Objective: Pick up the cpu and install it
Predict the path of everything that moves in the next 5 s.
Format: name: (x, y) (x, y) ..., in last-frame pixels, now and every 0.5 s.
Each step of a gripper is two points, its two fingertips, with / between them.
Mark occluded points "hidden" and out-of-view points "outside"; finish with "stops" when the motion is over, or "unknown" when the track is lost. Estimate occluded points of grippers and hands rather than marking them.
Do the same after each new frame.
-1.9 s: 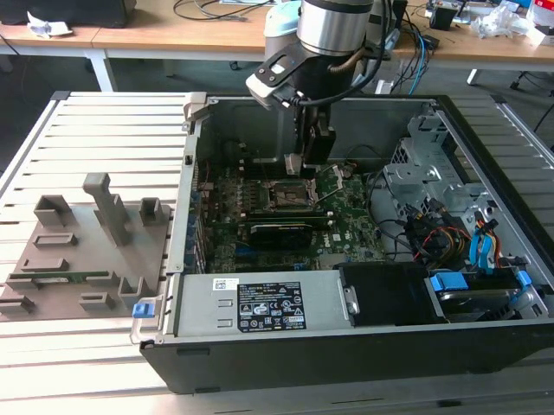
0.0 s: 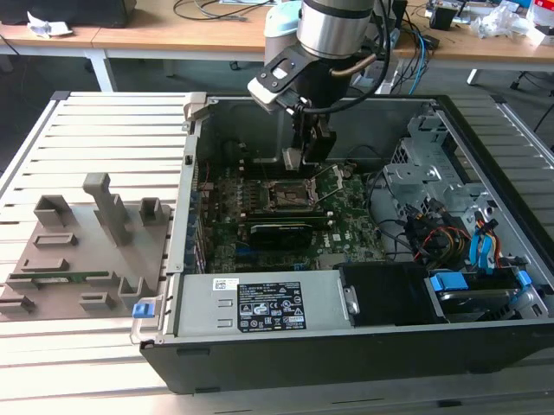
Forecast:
silver square CPU chip: (300, 159) (300, 161) (300, 164) (300, 166) (300, 169) (299, 172) (298, 174) (297, 175) (294, 180) (292, 185) (291, 189)
gripper: (302, 177)/(297, 157) (303, 177)/(298, 157) (306, 178)/(300, 158) (305, 182)/(300, 163) (303, 186)/(299, 166) (303, 189)/(298, 170) (301, 191)/(297, 172) (300, 191)/(296, 173) (298, 195)/(294, 178) (294, 202)/(291, 184) (293, 206)/(290, 188)

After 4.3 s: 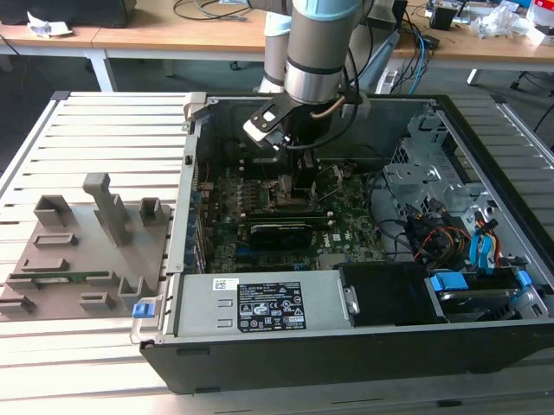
gripper: (295, 200)/(292, 182) (293, 204)/(290, 186) (292, 208)/(289, 190) stops

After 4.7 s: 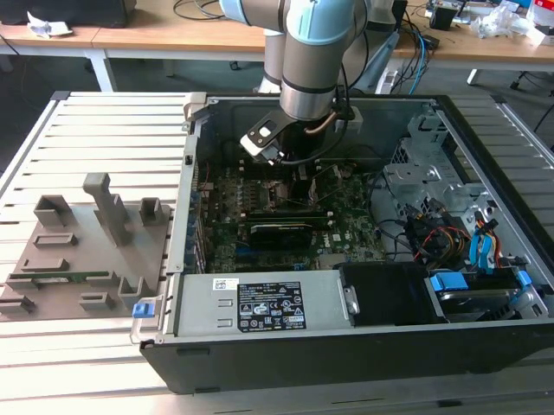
gripper: (291, 209)/(288, 192) (291, 209)/(288, 192) (292, 210)/(288, 190) (292, 209)/(288, 189) (292, 211)/(288, 190) (292, 209)/(289, 188) (293, 203)/(289, 182) (293, 188)/(291, 181) (294, 171)/(294, 171) (295, 164)/(295, 163) (295, 164)/(295, 163)

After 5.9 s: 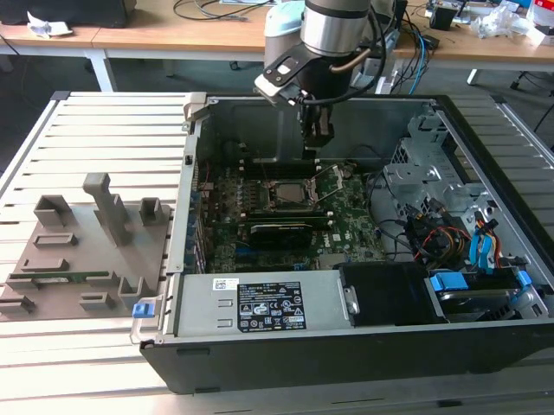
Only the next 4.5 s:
hinged metal socket retention frame: (327, 183) (327, 183) (327, 183) (327, 183) (325, 183) (323, 182) (321, 182) (319, 181) (315, 180) (309, 180)
gripper: (307, 163)/(307, 163) (326, 162)/(326, 162) (343, 169)/(343, 168) (349, 176)/(349, 176) (346, 183)/(346, 182) (337, 183)/(336, 183) (332, 183)/(332, 183) (332, 183)/(331, 183) (326, 183)/(326, 183) (319, 183)/(319, 183)

